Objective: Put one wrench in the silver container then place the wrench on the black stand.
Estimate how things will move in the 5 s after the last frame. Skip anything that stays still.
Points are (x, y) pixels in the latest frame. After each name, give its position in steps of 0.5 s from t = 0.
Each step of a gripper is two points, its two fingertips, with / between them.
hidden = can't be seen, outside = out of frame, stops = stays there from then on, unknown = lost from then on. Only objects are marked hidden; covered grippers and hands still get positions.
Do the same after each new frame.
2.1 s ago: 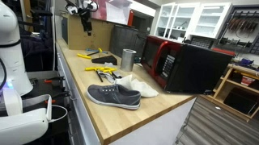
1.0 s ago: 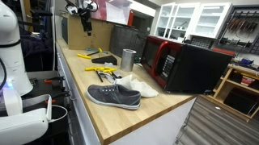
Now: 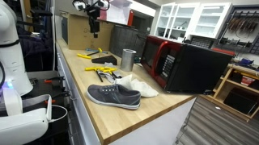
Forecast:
gripper: (96, 38)/(93, 33) (101, 44)/(97, 39) (108, 52)/(104, 47) (109, 62)/(105, 57) (109, 67)/(104, 62) (111, 70)/(107, 66) (111, 71)/(107, 68) (109, 70)/(109, 70) (109, 72)/(107, 70) (107, 74)/(105, 71) (105, 73)/(105, 72)

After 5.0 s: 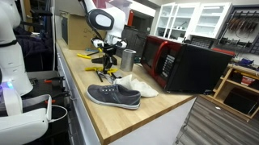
yellow T-handle wrench: (112, 74) (115, 62) (117, 41) (123, 36) (128, 31) (133, 27) (135, 31) (135, 37) (133, 43) (131, 48) (129, 51)
gripper: (105, 73)/(105, 72) (109, 60)/(109, 59) (111, 40)/(111, 40) (119, 28)/(118, 26) (124, 27)/(124, 25) (129, 25)/(129, 23) (131, 29)/(131, 27) (130, 35)/(131, 33) (130, 40)/(130, 39) (126, 45)/(127, 43) (125, 49)/(125, 47)

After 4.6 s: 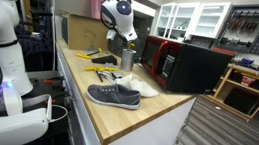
gripper: (126, 45)/(126, 44) (125, 49)/(125, 47) (125, 49)/(125, 47) (125, 48)/(125, 46) (126, 47)/(127, 45) (126, 48)/(127, 45) (126, 49)/(127, 40) (123, 43)/(123, 34) (125, 35)/(126, 28) (129, 37)/(131, 31) (132, 42)/(134, 37)

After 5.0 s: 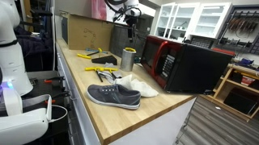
yellow T-handle wrench: (129, 54) (129, 54) (129, 54) (129, 53) (129, 52) (128, 51) (129, 41) (127, 27) (120, 29) (114, 36) (113, 38)
gripper: (132, 42)/(134, 37) (132, 47)/(134, 42) (132, 48)/(134, 43) (131, 51)/(133, 47) (130, 51)/(131, 49) (128, 50)/(129, 49) (129, 39)/(129, 38) (128, 21)/(129, 21) (119, 26)/(120, 25) (112, 34)/(113, 33) (112, 34)/(113, 34)

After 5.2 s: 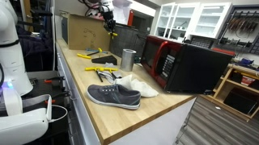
yellow T-handle wrench: (113, 38) (109, 44) (106, 46) (103, 48) stops
gripper: (112, 36)/(113, 35) (109, 41)/(110, 40) (106, 43)/(108, 43) (102, 46)/(104, 45) stops

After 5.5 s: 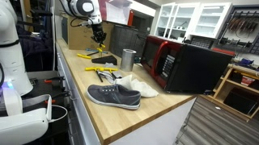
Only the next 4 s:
gripper: (101, 46)/(102, 46) (101, 48)/(102, 48) (101, 48)/(105, 46) (97, 39)/(105, 34) (92, 32)/(98, 28) (91, 32)/(93, 28) (94, 31)/(93, 27) (95, 31)/(93, 27) (109, 31)/(104, 29)

